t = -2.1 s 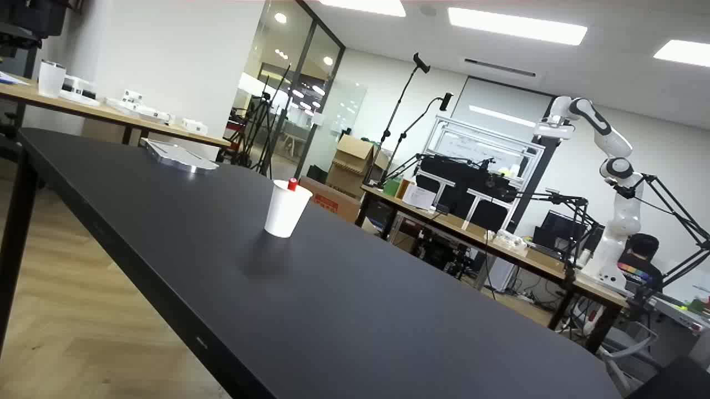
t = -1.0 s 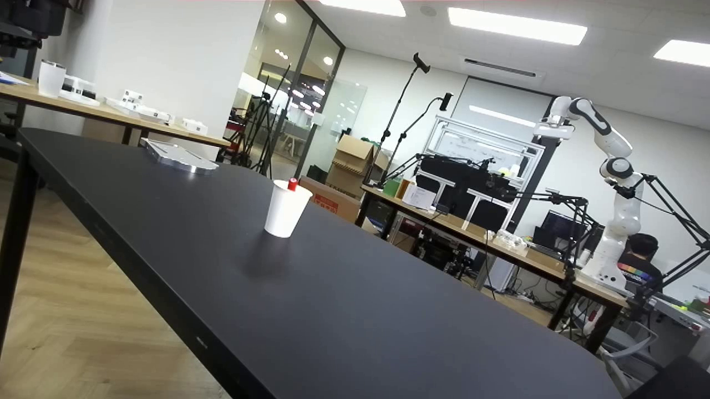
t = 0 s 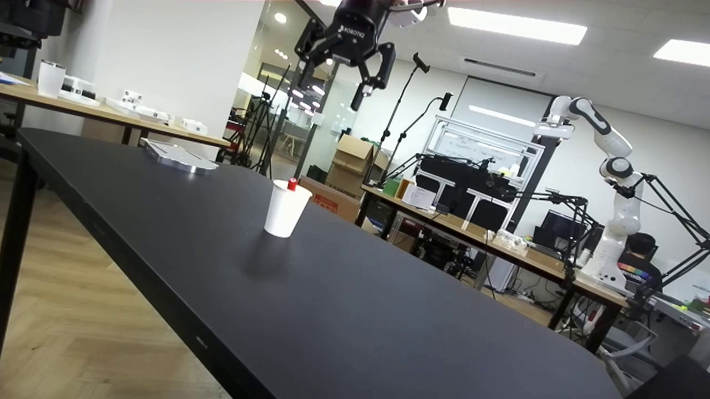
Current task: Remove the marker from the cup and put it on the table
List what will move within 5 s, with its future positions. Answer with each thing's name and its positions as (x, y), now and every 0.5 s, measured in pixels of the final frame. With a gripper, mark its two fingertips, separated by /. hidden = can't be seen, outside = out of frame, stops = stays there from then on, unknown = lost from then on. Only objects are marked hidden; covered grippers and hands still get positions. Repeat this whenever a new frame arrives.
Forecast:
gripper: (353, 108)/(305, 89) (337, 136)/(297, 115) (333, 143)/(297, 121) (332, 144)/(296, 123) (326, 168)/(295, 145) (316, 181)/(291, 155) (316, 185)/(298, 156) (302, 188)/(289, 157) (298, 192)/(288, 165) (290, 180)/(286, 168) (288, 182)/(282, 162)

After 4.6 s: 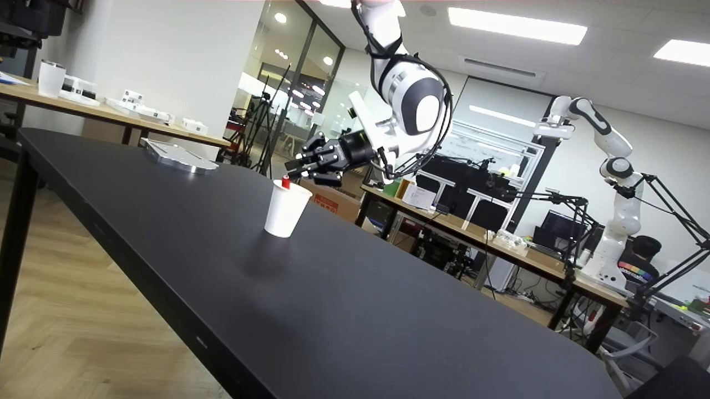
red-capped marker: (281, 205) (281, 205) (282, 205) (282, 205) (281, 203) (284, 195) (293, 177) (312, 170) (350, 184) (389, 206) (406, 253)
gripper: (289, 178)/(286, 169) (289, 184)/(282, 160) (295, 190)/(285, 158) (289, 192)/(280, 163) (283, 188)/(279, 176) (284, 183)/(281, 176) (292, 165)/(289, 158) (303, 133)/(299, 126) (330, 138)/(325, 133) (380, 189)/(373, 184) (392, 242)/(386, 236)

